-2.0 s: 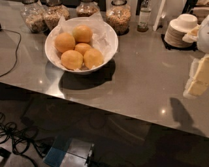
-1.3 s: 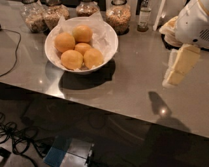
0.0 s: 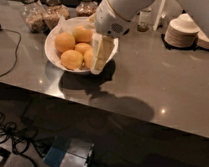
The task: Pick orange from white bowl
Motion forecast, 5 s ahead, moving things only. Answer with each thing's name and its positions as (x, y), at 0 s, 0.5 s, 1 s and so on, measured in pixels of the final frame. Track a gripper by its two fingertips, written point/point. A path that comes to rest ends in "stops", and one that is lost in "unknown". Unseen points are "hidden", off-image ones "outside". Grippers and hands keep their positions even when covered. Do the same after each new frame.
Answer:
robot gripper: (95, 72)/(85, 26) (86, 69)/(74, 22) (82, 65)/(69, 20) (74, 57)/(60, 17) (66, 49)/(52, 14) (66, 54)/(52, 22) (66, 57)/(54, 24) (67, 56)/(54, 24) (75, 48)/(64, 13) (87, 36)/(79, 1) (93, 32)/(85, 0)

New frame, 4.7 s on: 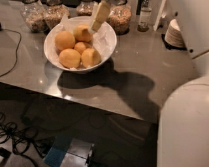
robot gripper: (91, 32)/(85, 0) (91, 35)/(83, 0) (83, 38)/(75, 10) (76, 39)/(70, 21) (76, 41)/(71, 23) (77, 43)/(72, 25) (79, 45)/(73, 26) (82, 41)/(78, 20) (84, 37)/(81, 21) (85, 42)/(82, 22) (85, 45)/(83, 24)

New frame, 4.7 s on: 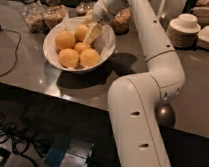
orange: (84, 34) (84, 34) (84, 34) (84, 34) (87, 33) (91, 31) (94, 22) (96, 26) (96, 39) (97, 41) (97, 41)
robot gripper: (86, 43)/(82, 23) (84, 46)/(83, 25) (84, 46)/(83, 26) (85, 44)/(84, 26) (88, 41)/(86, 25) (92, 38)/(89, 20) (96, 26)/(93, 10) outside outside (73, 17)/(70, 12) (77, 19)/(74, 15)

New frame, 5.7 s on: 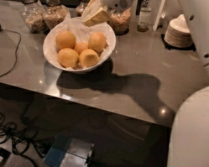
robot gripper: (85, 24)/(82, 20) (91, 39)/(88, 22) (98, 53)/(94, 23) (96, 51)/(94, 26) (100, 50)/(99, 23) (101, 50)/(100, 24) (102, 50)/(101, 26) (103, 50)/(100, 25) (101, 50)/(98, 22) (98, 49)/(95, 22) (97, 50)/(94, 25)

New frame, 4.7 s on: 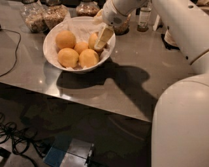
orange: (97, 41) (97, 41) (97, 41) (97, 41) (97, 41) (95, 41) (89, 40) (88, 42) (98, 47) stops
robot gripper: (97, 48)/(93, 23) (97, 51)/(94, 27) (98, 53)/(95, 30) (99, 54)/(96, 31) (98, 52)/(95, 31) (95, 51)/(93, 30) (88, 51)/(85, 28) (82, 33)/(81, 30) (78, 28)/(77, 25) (79, 30)/(77, 25) (88, 35)/(85, 28)

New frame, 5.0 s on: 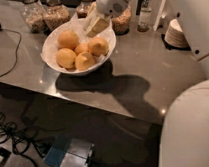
orange: (98, 47) (98, 47) (98, 47) (98, 47) (98, 47) (98, 47) (98, 47) (98, 47) (98, 47) (97, 47) (95, 42)
robot gripper: (88, 35)/(85, 28) (95, 50)/(87, 22) (94, 54)/(87, 25) (92, 55)/(88, 31) (91, 55)/(91, 31) (92, 55)/(94, 32) (93, 56)/(96, 32) (93, 60)/(96, 35) (93, 63)/(97, 38) (95, 61)/(98, 38) (95, 53)/(96, 35)

